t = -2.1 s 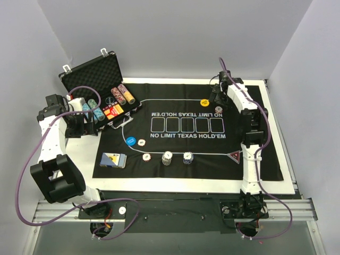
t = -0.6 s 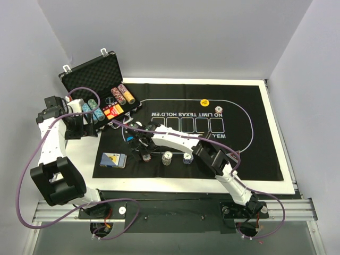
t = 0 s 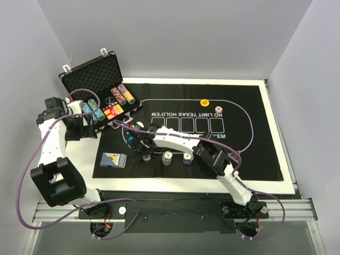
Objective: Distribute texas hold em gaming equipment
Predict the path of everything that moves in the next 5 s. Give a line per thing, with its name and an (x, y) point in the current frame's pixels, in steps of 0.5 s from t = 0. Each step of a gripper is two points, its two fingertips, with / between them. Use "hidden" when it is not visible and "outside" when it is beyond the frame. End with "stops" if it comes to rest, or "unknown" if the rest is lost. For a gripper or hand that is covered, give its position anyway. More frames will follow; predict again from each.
red and white chip stack: (147, 157) (147, 157) (147, 157) (151, 149) (183, 142) (210, 151) (218, 156) (218, 156) (218, 156) hidden hidden
right gripper: (141, 160)/(151, 155) (143, 160)/(150, 156) (143, 160)/(150, 156) (148, 152)/(155, 148) (179, 143)/(187, 140) (206, 151)/(214, 152) (215, 155)/(222, 157) (213, 155)/(223, 157) (191, 145)/(202, 146) (162, 153)/(174, 152) (160, 158)/(171, 155)

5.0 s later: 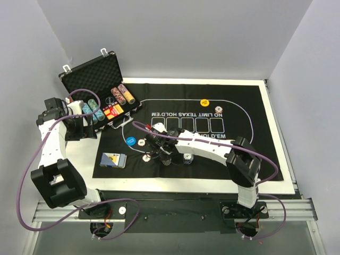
grey and white chip stack: (168, 156) (168, 156) (168, 156) (166, 155) (154, 139) (151, 138) (147, 136) stops
right gripper: (160, 158)/(172, 155) (163, 158)/(171, 155) (163, 158)/(171, 155) (162, 156)/(170, 153) (150, 141)/(157, 137) (147, 139)/(154, 136) (143, 137)/(150, 133) (139, 137)/(149, 132) (154, 141)/(165, 137) (161, 158)/(172, 154) (163, 159)/(171, 156)

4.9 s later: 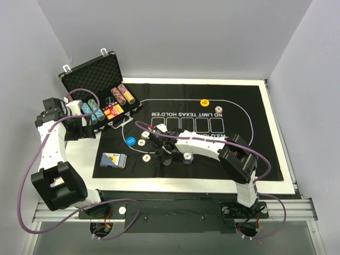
grey and white chip stack: (167, 158) (167, 158) (175, 142) (202, 118) (210, 113) stops
right gripper: (163, 159)/(171, 156) (163, 159)/(171, 156) (171, 143)/(179, 140) (198, 117)/(206, 118) (206, 112)/(214, 113) (202, 112)/(212, 114) (172, 132)/(183, 131) (156, 151)/(167, 147) (160, 160)/(171, 157) (162, 161)/(172, 158) (163, 161)/(171, 158)

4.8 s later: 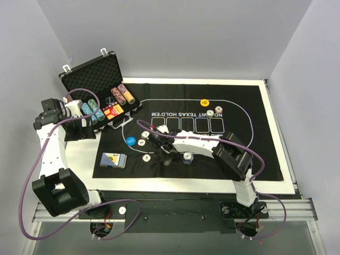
grey and white chip stack: (167, 159) (167, 159) (172, 151) (187, 131) (206, 145) (211, 159) stops
right gripper: (163, 161)/(171, 158) (163, 161)/(171, 158) (169, 152)/(176, 150) (183, 132)/(191, 131) (202, 144)/(210, 145) (208, 158)/(215, 159) (206, 156)/(216, 158) (199, 148)/(210, 150) (178, 151)/(189, 150) (181, 156)/(192, 155) (183, 157)/(193, 156)

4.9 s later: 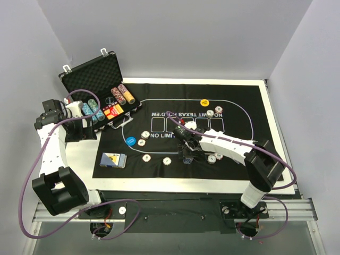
blue and white chip stack: (188, 156) (188, 156) (188, 156) (188, 156) (188, 156) (188, 156) (188, 156) (188, 156) (179, 146) (159, 145) (154, 144)
right gripper: (183, 157)/(193, 156) (183, 157)/(192, 156) (184, 157)/(193, 156) (183, 155)/(193, 154) (182, 155)/(193, 154) (182, 155)/(193, 154) (183, 156)/(192, 155) (184, 156)/(192, 155) (175, 147)/(182, 145) (156, 146)/(163, 143) (150, 144)/(158, 141)

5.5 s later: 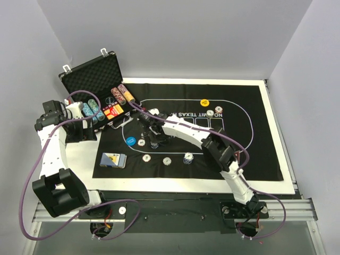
blue and white chip stack: (188, 158) (188, 158) (188, 158) (188, 158) (188, 158) (191, 147) (197, 121) (199, 114) stops
right gripper: (149, 143)/(159, 139) (173, 151)/(185, 149) (182, 157)/(193, 156) (183, 158)/(192, 156) (184, 158)/(192, 156) (187, 147)/(195, 145) (193, 120)/(201, 121) (195, 112)/(203, 113) (195, 112)/(205, 114) (195, 110)/(206, 112) (189, 108)/(201, 109)

